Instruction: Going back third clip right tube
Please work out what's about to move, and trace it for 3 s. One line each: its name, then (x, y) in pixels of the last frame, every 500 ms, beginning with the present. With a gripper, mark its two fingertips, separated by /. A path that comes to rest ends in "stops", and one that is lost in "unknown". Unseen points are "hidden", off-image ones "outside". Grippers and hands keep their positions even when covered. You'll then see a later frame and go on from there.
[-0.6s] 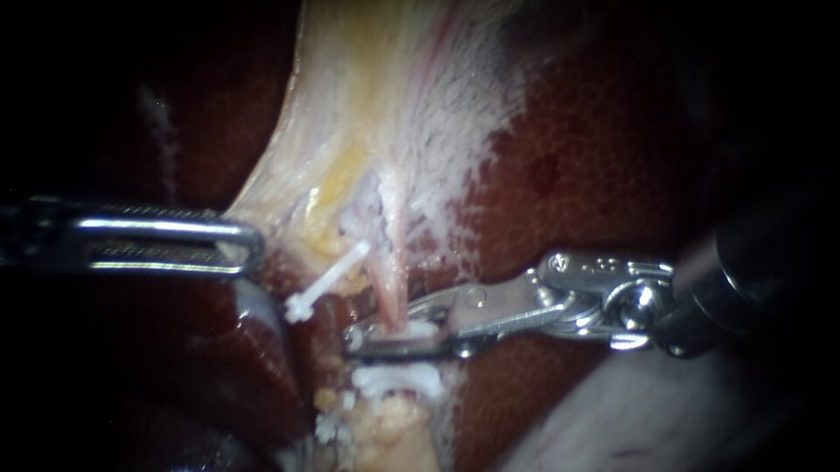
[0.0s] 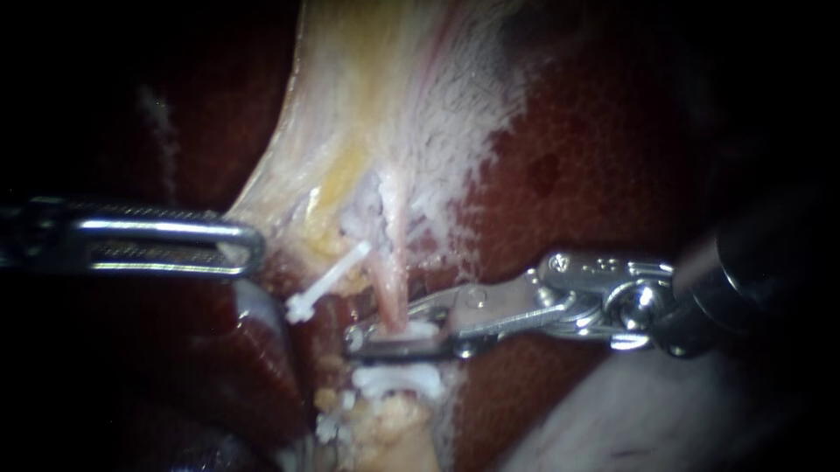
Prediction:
white surgical clip: (395, 336) (396, 325) (394, 324) (394, 319) (397, 314) (402, 313) (404, 315)
white surgical clip: (327, 283) (327, 282) (325, 282) (322, 275) (328, 270) (348, 273) (361, 277)
left gripper: (255, 239)/(261, 257) (255, 239)/(261, 257) (253, 237)/(260, 256) (251, 228)/(257, 246) (257, 224)/(264, 242) (278, 234)/(286, 252) (293, 245)/(299, 264)
right gripper: (349, 333)/(348, 353) (362, 307)/(364, 385) (409, 281)/(413, 368) (474, 241)/(477, 336) (494, 237)/(497, 332) (497, 240)/(501, 336) (497, 243)/(501, 338)

